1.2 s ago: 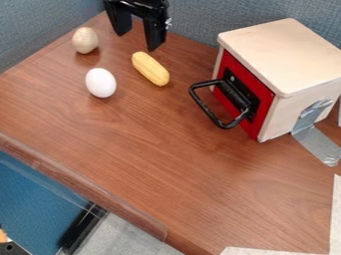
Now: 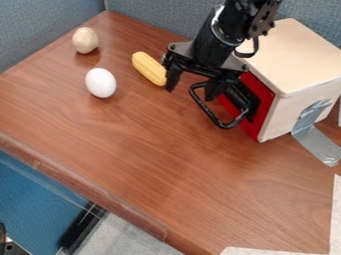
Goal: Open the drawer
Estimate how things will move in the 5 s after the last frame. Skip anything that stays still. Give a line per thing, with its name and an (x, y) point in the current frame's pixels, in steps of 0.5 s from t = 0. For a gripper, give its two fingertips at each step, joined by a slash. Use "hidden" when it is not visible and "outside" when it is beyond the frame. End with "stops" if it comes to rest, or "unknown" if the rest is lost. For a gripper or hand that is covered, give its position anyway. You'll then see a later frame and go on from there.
red-fronted wooden drawer: (268, 85) (268, 85) (268, 85) (268, 85) (266, 86) (257, 89) (242, 95) (231, 98) (223, 99) (216, 101) (211, 102)
black robot gripper: (169, 91)/(208, 101) (172, 100)/(209, 104) (174, 108)/(211, 107) (176, 117)/(212, 110) (186, 119)/(206, 113) (182, 122)/(194, 118) (165, 128)/(177, 124) (151, 128)/(164, 124) (143, 123)/(156, 119) (135, 124)/(148, 120) (129, 123)/(141, 120)

